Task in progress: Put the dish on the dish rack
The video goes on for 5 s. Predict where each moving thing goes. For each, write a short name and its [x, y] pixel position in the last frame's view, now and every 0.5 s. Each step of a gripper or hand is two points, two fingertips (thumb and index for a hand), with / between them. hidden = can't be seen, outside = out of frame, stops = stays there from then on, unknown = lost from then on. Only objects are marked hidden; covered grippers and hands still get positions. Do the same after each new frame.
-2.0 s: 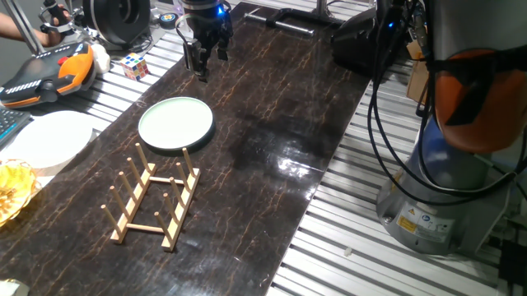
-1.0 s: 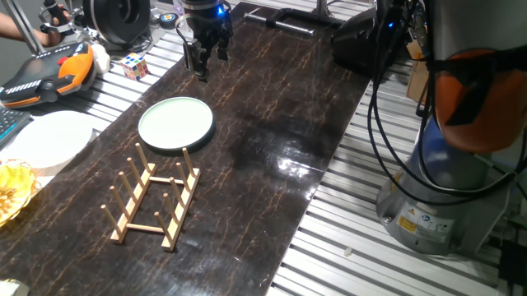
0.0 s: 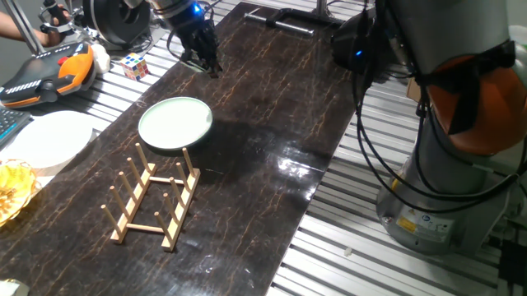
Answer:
human hand: [56, 22]/[66, 16] [56, 22]/[66, 16] [55, 21]/[66, 15] [47, 7]/[56, 8] outside outside [23, 2]/[32, 1] [23, 4]/[33, 2] [23, 4]/[32, 2] [23, 6]/[33, 4] [23, 10]/[34, 7]
gripper: [217, 73]/[217, 72] [217, 72]/[217, 72] [217, 73]/[217, 73] [216, 74]/[216, 74] [215, 74]/[215, 74] [200, 83]/[207, 76] [175, 106]/[183, 97] [165, 116]/[172, 108] [167, 114]/[171, 110] [164, 124]/[170, 116] [162, 140]/[169, 129]

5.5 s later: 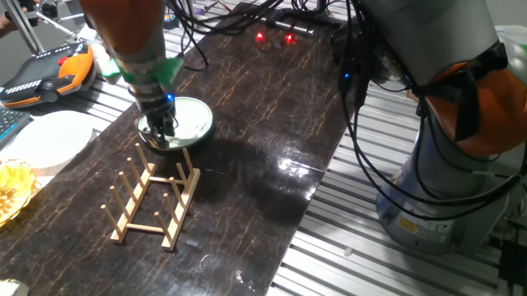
light green plate: [175, 124] [175, 124] [175, 124] [176, 122] [177, 120] [178, 118] [182, 113] [189, 103] [192, 95] [190, 91] [185, 92]
human hand: [24, 14]/[35, 10] [28, 15]/[40, 7] [30, 16]/[41, 7] [27, 15]/[39, 7] [25, 13]/[36, 6] [23, 12]/[34, 6] [23, 12]/[34, 6] outside outside [51, 2]/[60, 1] [46, 3]/[55, 1]
gripper: [163, 146]/[169, 134] [164, 153]/[170, 141] [166, 155]/[172, 142] [169, 155]/[173, 143] [170, 148]/[171, 146] [168, 137]/[168, 137] [167, 124]/[168, 123] [170, 103]/[170, 103] [172, 97]/[172, 97] stops

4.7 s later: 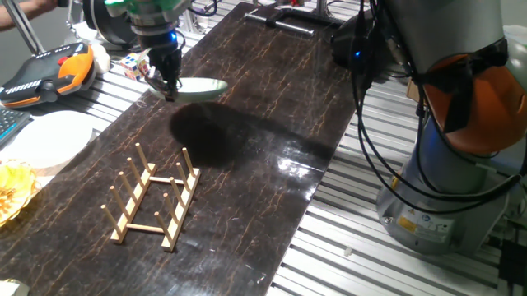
light green plate: [189, 90] [182, 94] [173, 98] [159, 108] [150, 119] [150, 123] [153, 126] [154, 125] [153, 124] [150, 128] [148, 138]
human hand: [51, 2]/[60, 1] [42, 3]/[51, 1] [33, 3]/[44, 1] [28, 4]/[39, 1] [24, 2]/[35, 1] [22, 2]/[32, 1] [22, 2]/[32, 1] [25, 4]/[35, 1] [24, 4]/[35, 1] stops
gripper: [172, 97]/[172, 96] [171, 97]/[172, 97] [143, 91]/[144, 91] [128, 102]/[129, 102] [112, 110]/[113, 109] [107, 112]/[108, 112] [110, 114]/[111, 114] [110, 115]/[111, 115] [111, 115]/[112, 115] [106, 117]/[107, 117] [102, 126]/[103, 126]

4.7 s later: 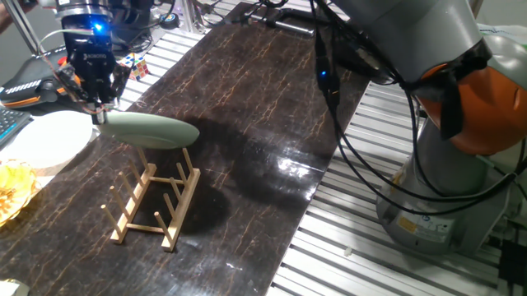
light green plate: [148, 131] [148, 142] [148, 145] [149, 146] [150, 144] [151, 143] [155, 142] stops
human hand: [21, 4]/[31, 1] [20, 6]/[30, 2] [22, 6]/[34, 2] [25, 6]/[36, 2] [27, 10]/[39, 3] [28, 13]/[41, 4] stops
gripper: [102, 121]/[103, 121] [102, 131]/[104, 131] [103, 135]/[104, 135] [105, 135]/[106, 135] [105, 135]/[106, 135] [109, 129]/[110, 129] [114, 126]/[115, 126] [115, 126]/[116, 126] [115, 124]/[116, 124] stops

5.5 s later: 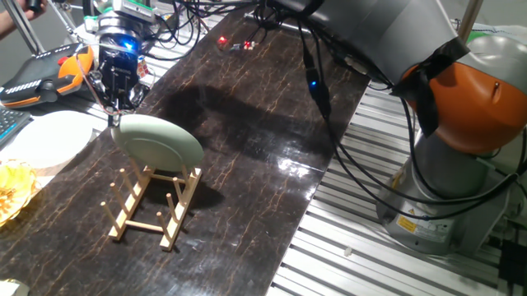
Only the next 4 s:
light green plate: [157, 144] [153, 145] [147, 147] [147, 148] [149, 150] stops
human hand: [30, 15]/[44, 7] [30, 14]/[43, 7] [30, 14]/[43, 7] [29, 13]/[43, 6] [29, 12]/[43, 5] [29, 12]/[43, 4] [25, 6]/[38, 1] outside outside
gripper: [116, 124]/[117, 124] [115, 127]/[117, 127] [111, 126]/[116, 126] [108, 121]/[118, 122] [109, 118]/[119, 119] [107, 115]/[119, 116] [106, 107]/[118, 108] [117, 91]/[117, 91] [132, 84]/[132, 84]

